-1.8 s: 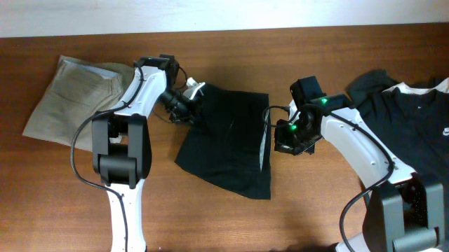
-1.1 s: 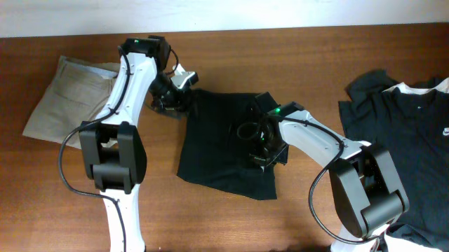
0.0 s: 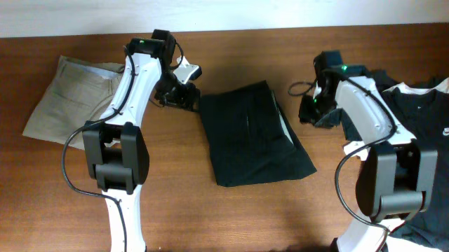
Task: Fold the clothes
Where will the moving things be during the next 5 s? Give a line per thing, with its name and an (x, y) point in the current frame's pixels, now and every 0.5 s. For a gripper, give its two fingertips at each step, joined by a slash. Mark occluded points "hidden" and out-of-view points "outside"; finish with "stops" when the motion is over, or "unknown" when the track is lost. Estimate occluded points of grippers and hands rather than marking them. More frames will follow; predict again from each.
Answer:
black folded shorts: (251, 137) (265, 137) (277, 143) (276, 148) (274, 153) (234, 123) (116, 90) (95, 93) (110, 67) (94, 104) (86, 105)
robot's left gripper: (184, 106)/(200, 110) (194, 95)/(213, 102) (222, 136)/(222, 136) (204, 126)/(226, 130) (244, 137)/(256, 136) (224, 123)/(225, 123) (89, 78)/(90, 78) (82, 98)/(83, 98) (104, 63)/(105, 63) (78, 100)/(79, 100) (38, 93)/(73, 93)
robot's right gripper: (301, 121)/(313, 125) (298, 152)/(298, 152) (314, 144)/(315, 145) (294, 153)/(298, 154) (295, 155)/(300, 158) (309, 144)/(313, 145) (313, 129)/(319, 131) stops

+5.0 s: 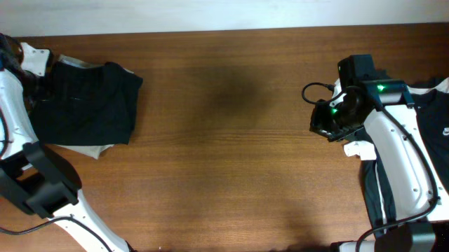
robot's left gripper: (38, 93)/(73, 93) (107, 92)/(110, 92) (64, 101)/(70, 99) (89, 70)/(112, 74) (106, 97)/(152, 110) (106, 97)/(152, 110) (106, 97)/(152, 110) (104, 84)/(150, 98) (88, 103)/(140, 113) (113, 154)/(155, 160) (121, 157)/(160, 163)
robot's right gripper: (311, 129)/(318, 132) (309, 125)/(319, 129) (309, 125)/(319, 129) (319, 108)/(340, 106) (308, 120)/(344, 115) (311, 151)/(349, 139) (303, 161)/(338, 151) stops

